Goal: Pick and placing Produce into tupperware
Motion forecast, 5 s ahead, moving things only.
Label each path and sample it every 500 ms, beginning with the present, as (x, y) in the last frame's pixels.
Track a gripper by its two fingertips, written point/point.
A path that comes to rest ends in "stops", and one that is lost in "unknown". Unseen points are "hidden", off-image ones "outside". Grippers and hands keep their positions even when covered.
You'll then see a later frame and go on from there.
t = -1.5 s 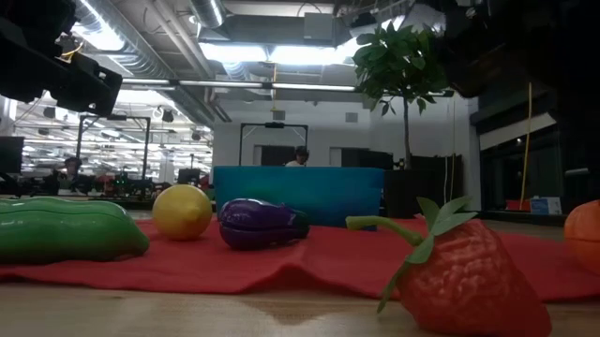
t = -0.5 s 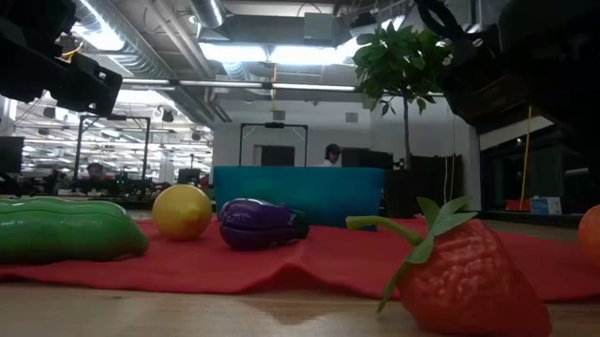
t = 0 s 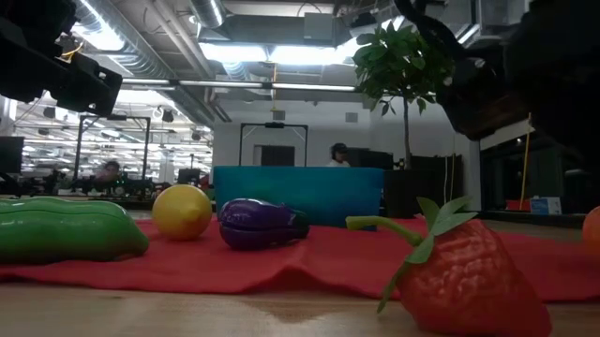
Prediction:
orange toy fruit: (598, 235) hidden hidden hidden hidden (397, 25) (307, 22) (260, 42) (352, 34) (396, 47) (387, 60)
robot's right gripper: outside outside outside outside (514, 90)/(519, 100) (398, 50)/(409, 48) (263, 27)/(290, 47) (219, 22)/(247, 60) (335, 24)/(342, 52) (379, 31)/(379, 54) (369, 49)/(377, 66)

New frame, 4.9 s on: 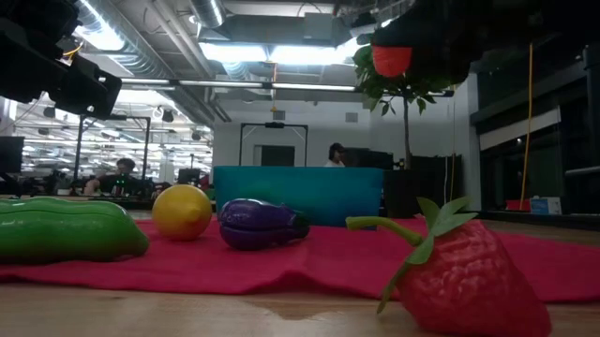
orange toy fruit: (392, 57) (370, 73) (348, 89) (330, 107) (332, 135) (334, 163) hidden hidden hidden hidden hidden
robot's left gripper: (105, 95)/(70, 81) (105, 95)/(69, 82) (102, 107)/(66, 95) (101, 108)/(65, 97) (101, 108)/(65, 97) (101, 109)/(65, 98) (100, 110)/(64, 99) (100, 110)/(64, 99) (100, 110)/(64, 99) (103, 98)/(68, 85) (95, 89)/(58, 69)
robot's right gripper: (372, 45)/(380, 63) (337, 51)/(345, 69) (312, 78)/(319, 91) (312, 115)/(318, 121) (301, 134)/(307, 140) (316, 182)/(323, 182) (333, 192)/(341, 192) (332, 186)/(340, 186) (290, 146)/(301, 143) (264, 125)/(275, 131) (296, 96)/(295, 114)

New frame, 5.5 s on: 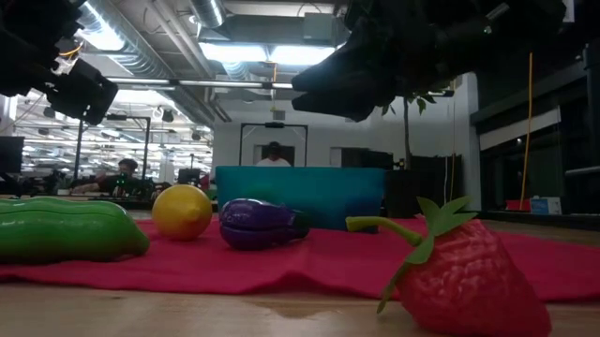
robot's left gripper: (99, 93)/(35, 59) (42, 136)/outside outside outside outside outside outside outside outside outside outside
robot's right gripper: (295, 90)/(294, 108) (295, 90)/(294, 108) (295, 90)/(294, 108) (301, 80)/(296, 101) stops

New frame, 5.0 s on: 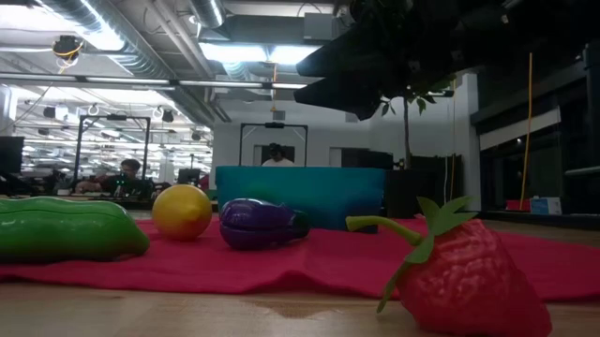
dark red toy fruit: hidden (6, 89) (40, 48) (72, 64) (157, 63) (228, 104) (260, 128) (263, 149) hidden hidden hidden
robot's left gripper: outside (18, 109)/outside (65, 57)/(49, 47) (87, 66)/(70, 58) (174, 63)/(163, 57) (241, 109)/(236, 106) (272, 135)/(270, 134) (266, 159)/(262, 160) (270, 168)/(267, 170) (265, 179)/(258, 186) (272, 128)/(264, 131)
robot's right gripper: (300, 75)/(296, 101) (301, 77)/(295, 98) (301, 78)/(295, 98) (323, 67)/(312, 91) (391, 50)/(370, 78) (391, 57)/(370, 84) (391, 59)/(370, 85) (392, 67)/(371, 93) (393, 72)/(372, 98) (393, 76)/(372, 102) (391, 72)/(370, 98)

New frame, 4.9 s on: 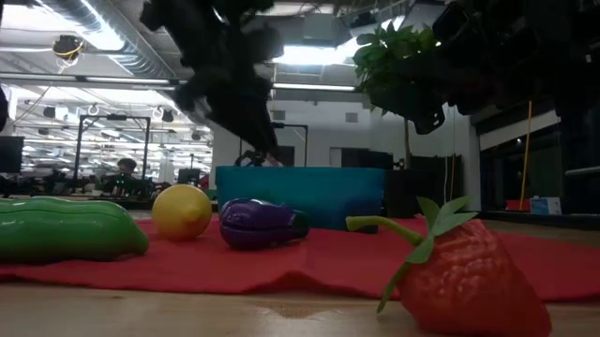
yellow toy lemon: (182, 213) (182, 213) (182, 213) (182, 213) (182, 213) (182, 213) (182, 213) (179, 213) (174, 213) (170, 213) (168, 213)
robot's left gripper: (274, 145)/(266, 150) (230, 90)/(219, 87) (195, 83)/(177, 78) (198, 82)/(172, 75) (201, 85)/(172, 76) (215, 78)/(173, 75) (213, 135)/(153, 144) (201, 178)/(135, 188) (208, 196)/(145, 205) (208, 207)/(142, 214) (197, 228)/(127, 231)

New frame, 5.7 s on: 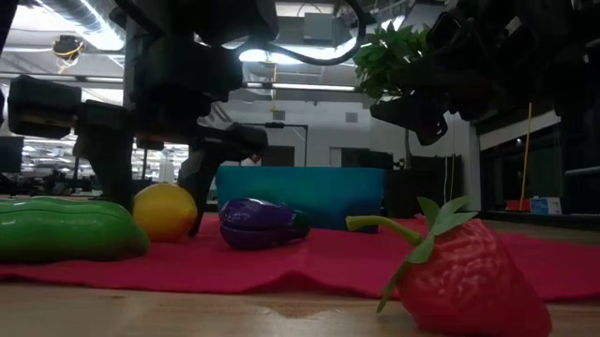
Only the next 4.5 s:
yellow toy lemon: (165, 213) (167, 208) (183, 165) (209, 67) (193, 59) (181, 52) (194, 52) (225, 73) (244, 78) (265, 101)
robot's left gripper: (188, 232)/(134, 234) (186, 232)/(134, 234) (204, 190)/(156, 190) (230, 73)/(192, 64) (212, 54)/(183, 44) (205, 56)/(175, 41) (225, 68)/(209, 54) (245, 84)/(237, 74) (261, 78)/(259, 68) (280, 113)/(277, 108)

